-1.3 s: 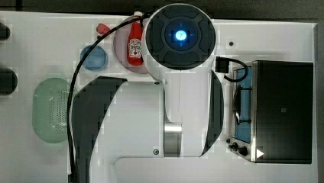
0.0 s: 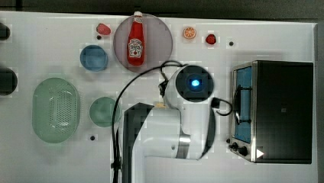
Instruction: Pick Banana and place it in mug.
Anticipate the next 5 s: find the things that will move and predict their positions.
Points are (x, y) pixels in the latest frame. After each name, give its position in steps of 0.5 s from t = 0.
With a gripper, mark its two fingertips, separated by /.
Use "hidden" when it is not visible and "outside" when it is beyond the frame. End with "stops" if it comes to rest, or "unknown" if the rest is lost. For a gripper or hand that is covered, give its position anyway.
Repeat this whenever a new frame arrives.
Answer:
peeled yellow banana: (164, 112) (164, 112) (164, 112) hidden hidden hidden (168, 104) hidden (102, 115) (102, 114) (106, 112)
gripper: (182, 118)/(167, 96) (176, 118)/(163, 100) (177, 117)/(165, 101) (172, 117)/(164, 106) (171, 108)/(165, 102) (181, 114)/(175, 105) (178, 110)/(171, 100) (120, 122)/(111, 112) (88, 128)/(82, 119) (91, 126)/(86, 117) (97, 124)/(90, 109)

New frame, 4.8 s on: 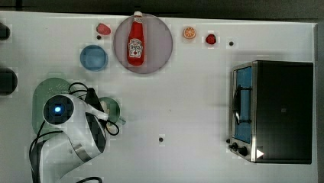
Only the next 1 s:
gripper: (94, 125)/(88, 112) (97, 124)/(88, 103) (99, 120)/(89, 97)

